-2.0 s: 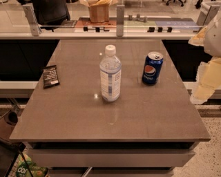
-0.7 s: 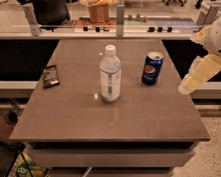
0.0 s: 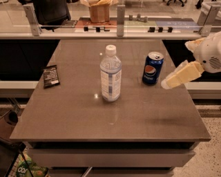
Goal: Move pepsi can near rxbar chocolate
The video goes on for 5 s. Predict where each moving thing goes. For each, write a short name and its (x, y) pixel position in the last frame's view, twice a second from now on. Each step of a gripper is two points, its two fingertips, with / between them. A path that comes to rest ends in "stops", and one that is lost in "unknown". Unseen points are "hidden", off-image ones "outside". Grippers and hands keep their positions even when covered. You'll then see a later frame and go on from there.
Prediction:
blue Pepsi can: (152, 68) (152, 68) (152, 68) (152, 68) (152, 68) (151, 68) (151, 68) (150, 67) (152, 60) (146, 49) (141, 38)
white robot gripper with yellow fingers: (163, 85)/(186, 44) (154, 81)/(179, 47) (148, 78)/(173, 50) (144, 77)/(167, 51) (142, 75)/(161, 53) (142, 71)/(158, 55) (143, 68)/(155, 58) (142, 66)/(154, 56) (144, 59)/(156, 49) (138, 48)/(150, 38) (132, 37)/(145, 26)

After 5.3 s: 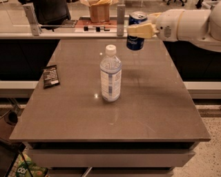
blue Pepsi can: (137, 31) (124, 29) (113, 29) (104, 32) (94, 35) (90, 40) (86, 45) (82, 50) (78, 55) (73, 58) (71, 59)
white robot gripper with yellow fingers: (128, 30)/(141, 19) (115, 29)/(127, 17) (105, 30)/(115, 18) (95, 33)/(106, 21) (86, 36)/(96, 25) (81, 41)/(91, 30) (77, 46)/(87, 35) (73, 51)/(83, 40) (70, 56)/(79, 45) (65, 59)/(74, 47) (62, 60)/(72, 48)

